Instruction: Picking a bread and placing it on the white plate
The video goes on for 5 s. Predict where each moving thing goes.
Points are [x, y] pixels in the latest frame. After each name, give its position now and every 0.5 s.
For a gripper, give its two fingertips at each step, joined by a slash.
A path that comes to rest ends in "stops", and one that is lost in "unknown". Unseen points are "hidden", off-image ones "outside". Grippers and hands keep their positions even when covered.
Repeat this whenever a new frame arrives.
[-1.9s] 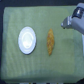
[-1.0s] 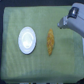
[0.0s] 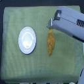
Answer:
golden bread loaf: [51, 42] [51, 42] [50, 42] [50, 42] [50, 42] [50, 42] [50, 43] [50, 43] [51, 42] [52, 40] [46, 34]
grey robot gripper: [50, 29]/[60, 30] [49, 30]/[59, 31] [49, 32]/[58, 32] [47, 33]/[56, 34] [45, 35]/[55, 36] [45, 37]/[55, 38] [46, 38]/[54, 38] [47, 38]/[53, 38] [48, 37]/[53, 38] [49, 35]/[54, 36] [44, 28]/[48, 29]

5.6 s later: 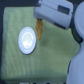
golden bread loaf: [39, 27] [29, 28] [27, 34] [26, 37] [26, 40] [26, 40] [26, 39] [27, 39] stops
grey robot gripper: [37, 20]/[41, 20] [27, 21]/[31, 21] [25, 27]/[29, 28] [24, 31]/[28, 31] [24, 35]/[28, 35] [23, 35]/[29, 35] [22, 35]/[30, 35] [21, 35]/[31, 35] [21, 32]/[31, 33] [27, 32]/[37, 33] [33, 32]/[43, 32]

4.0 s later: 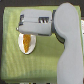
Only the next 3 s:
grey robot gripper: [21, 32]/[31, 33] [27, 32]/[37, 33] [33, 32]/[43, 32] [40, 33]/[50, 33] [47, 34]/[57, 35] [52, 33]/[62, 34] [55, 32]/[65, 33]

